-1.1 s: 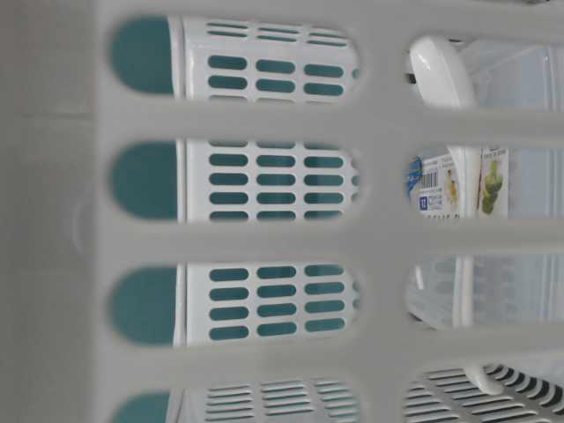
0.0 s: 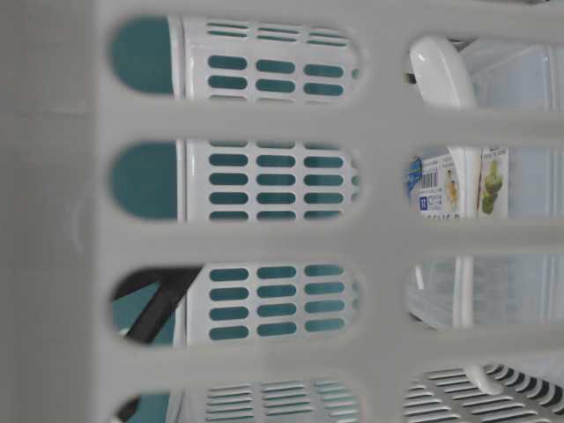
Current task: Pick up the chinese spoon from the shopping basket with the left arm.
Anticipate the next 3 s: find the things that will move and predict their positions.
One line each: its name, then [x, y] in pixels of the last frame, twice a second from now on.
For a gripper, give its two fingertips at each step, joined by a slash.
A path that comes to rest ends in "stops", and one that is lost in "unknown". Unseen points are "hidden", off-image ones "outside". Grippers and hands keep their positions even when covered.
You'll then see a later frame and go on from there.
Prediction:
white chinese spoon: [458, 181] [458, 181] [460, 179] [357, 163] hidden hidden hidden
black robot gripper: [216, 242]/[210, 254] [390, 208]/[385, 241] [492, 207]/[484, 235] [383, 200]/[379, 216] outside outside outside

